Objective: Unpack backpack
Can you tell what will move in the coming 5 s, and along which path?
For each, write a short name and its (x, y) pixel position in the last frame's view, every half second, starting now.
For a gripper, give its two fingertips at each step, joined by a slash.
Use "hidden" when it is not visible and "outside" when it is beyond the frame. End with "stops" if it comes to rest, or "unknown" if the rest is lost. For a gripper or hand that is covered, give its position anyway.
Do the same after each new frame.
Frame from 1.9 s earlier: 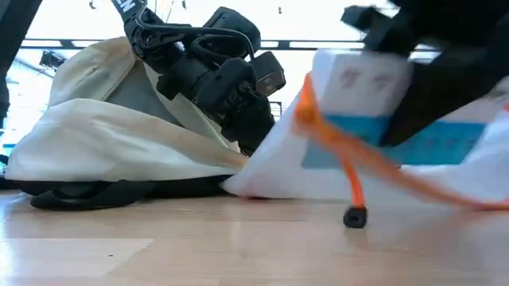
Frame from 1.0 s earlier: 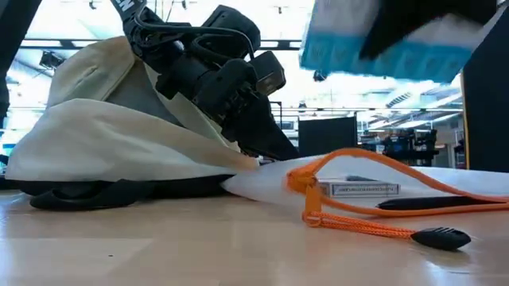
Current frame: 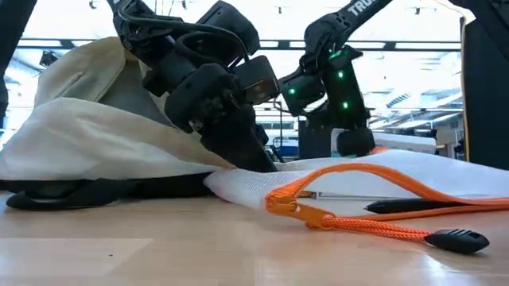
black pen: (431, 206) (431, 206) (431, 206) (431, 206) (431, 206) (429, 205) (425, 200) (441, 194) hidden hidden hidden
left gripper: (270, 176)/(278, 172) (273, 176)/(281, 173) (277, 180)/(285, 176) (278, 181)/(286, 177) (279, 181)/(287, 177) (278, 180)/(286, 176) (275, 177)/(283, 173) (276, 178)/(284, 174) (279, 180)/(287, 176) stops
right gripper: (356, 160)/(350, 151) (348, 106)/(322, 79) (406, 37)/(406, 20) (449, 133)/(420, 146) (462, 182)/(424, 188) (423, 216)/(394, 210) (393, 200)/(374, 192) (417, 202)/(401, 188) (483, 174)/(475, 164) (507, 170)/(505, 162) (507, 179)/(498, 169)

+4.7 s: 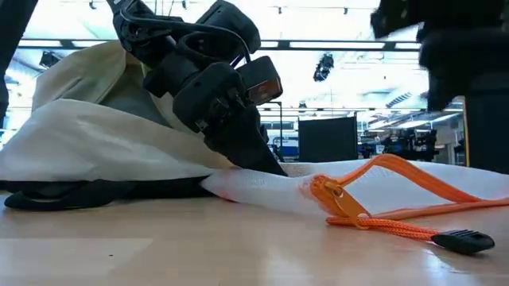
white mesh pouch with orange zipper: (371, 188) (371, 188) (371, 188) (371, 187) (371, 185) (374, 183) (373, 174) (368, 172) stops
beige backpack with black straps: (116, 131) (116, 131) (116, 131) (116, 131) (116, 131) (122, 134) (124, 139) stops
left gripper: (281, 180)/(289, 176) (281, 180)/(289, 176) (279, 178)/(287, 173) (270, 163)/(276, 159) (260, 149)/(266, 144) (254, 167)/(262, 163) (247, 181)/(257, 177) stops
right gripper: (507, 175)/(505, 167) (507, 181)/(494, 171) (500, 187)/(477, 175) (456, 187)/(436, 177) (411, 187)/(395, 179) (376, 197)/(365, 190) (371, 191)/(359, 185) (383, 190)/(371, 182) (418, 193)/(403, 186) (424, 190)/(406, 184) (422, 189)/(406, 183)

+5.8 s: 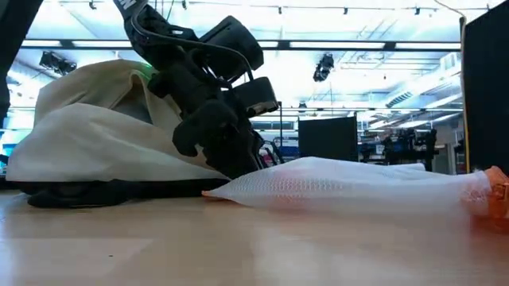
white mesh pouch with orange zipper: (366, 188) (370, 188) (372, 185) (371, 178) (369, 170) (367, 163) (372, 168) (374, 163) (360, 159) (345, 152) (331, 146)
box of playing cards: hidden hidden hidden hidden hidden hidden hidden (398, 190) (382, 191) hidden hidden
left gripper: (251, 184)/(264, 179) (274, 180)/(283, 176) (278, 180)/(286, 176) (293, 167)/(302, 159) (308, 153)/(318, 143) (324, 140)/(334, 127) (336, 163)/(352, 151) (312, 143)/(322, 133) (294, 133)/(306, 122) (300, 117)/(311, 106) (306, 100)/(316, 89)
right gripper: outside outside (503, 176)/(495, 161) (465, 165)/(457, 147) (427, 153)/(419, 133) (390, 141)/(382, 119) (374, 139)/(356, 123) (400, 158)/(393, 148) (441, 162)/(432, 154) (445, 164)/(434, 154) (449, 166)/(437, 155)

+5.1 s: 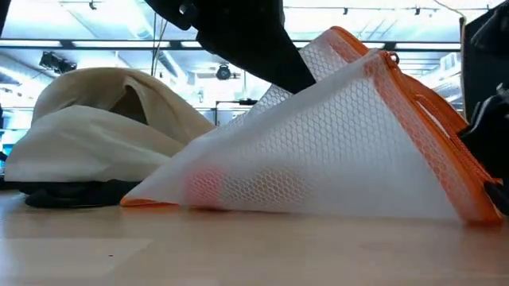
white mesh pouch with orange zipper: (328, 145) (313, 144) (297, 144) (289, 148) (282, 148) (282, 150) (282, 153) stops
flat white packet: hidden hidden hidden hidden hidden hidden hidden (421, 192) (418, 191) (416, 189) (440, 168)
left gripper: (307, 97)/(317, 86) (305, 97)/(316, 86) (297, 96)/(310, 85) (283, 105)/(297, 94) (280, 112)/(294, 101) (277, 114)/(291, 103) (273, 116)/(287, 104) stops
right gripper: (449, 167)/(437, 155) (389, 187)/(378, 172) (359, 193)/(347, 177) (346, 185)/(336, 170) (353, 175)/(343, 161) (385, 154)/(376, 143) (418, 133)/(408, 124) (434, 130)/(423, 124) (425, 155)/(412, 149) (415, 180)/(401, 174) (441, 168)/(427, 157)

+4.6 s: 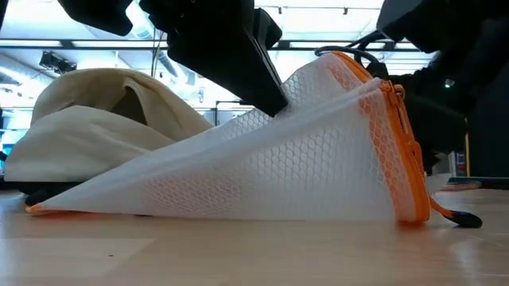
white mesh pouch with orange zipper: (281, 155) (281, 155) (281, 155) (296, 147) (312, 135) (265, 133) (210, 142) (201, 147) (200, 149) (198, 151) (196, 154)
flat white packet: (415, 189) (451, 157) (492, 171) (505, 195) stops
left gripper: (274, 118)/(288, 104) (273, 118)/(287, 104) (273, 118)/(287, 104) (293, 101)/(307, 86) (314, 74)/(326, 58) (253, 70)/(262, 54) (188, 88)/(194, 75) (185, 97)/(192, 85) (188, 100)/(195, 87) (173, 113)/(182, 101) (152, 129)/(164, 119)
right gripper: (414, 185)/(399, 179) (454, 160)/(440, 145) (498, 148)/(492, 133) (473, 148)/(468, 136) (417, 142)/(406, 130) (365, 142)/(356, 131) (322, 167)/(311, 155) (306, 195)/(293, 178) (286, 178)/(274, 164) (299, 189)/(280, 178) (319, 206)/(293, 198)

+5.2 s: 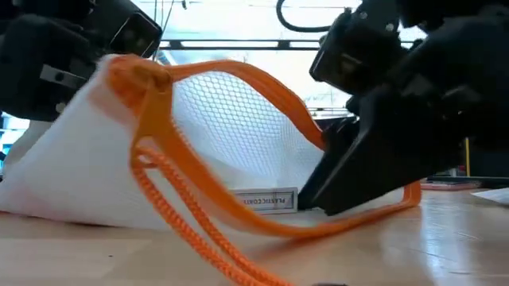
white mesh pouch with orange zipper: (195, 155) (187, 159) (187, 165) (186, 167) (184, 168) (183, 169) (190, 169) (197, 169) (203, 169) stops
box of playing cards: (254, 200) (248, 199) (243, 199) hidden hidden hidden hidden hidden (409, 167) (432, 177) (456, 187)
left gripper: (143, 135)/(157, 126) (143, 145)/(157, 135) (143, 151)/(157, 141) (150, 152)/(164, 143) (156, 154)/(170, 144) (163, 155)/(177, 145) (167, 156)/(181, 146) (172, 157)/(185, 147) stops
right gripper: (328, 213)/(297, 207) (288, 204)/(275, 189) (274, 190)/(262, 181) (264, 190)/(247, 182) (253, 190)/(231, 182) (243, 191)/(215, 183) (316, 182)/(272, 171) (390, 174)/(328, 160) (447, 164)/(377, 150) (436, 150)/(391, 144) (424, 137)/(405, 139)

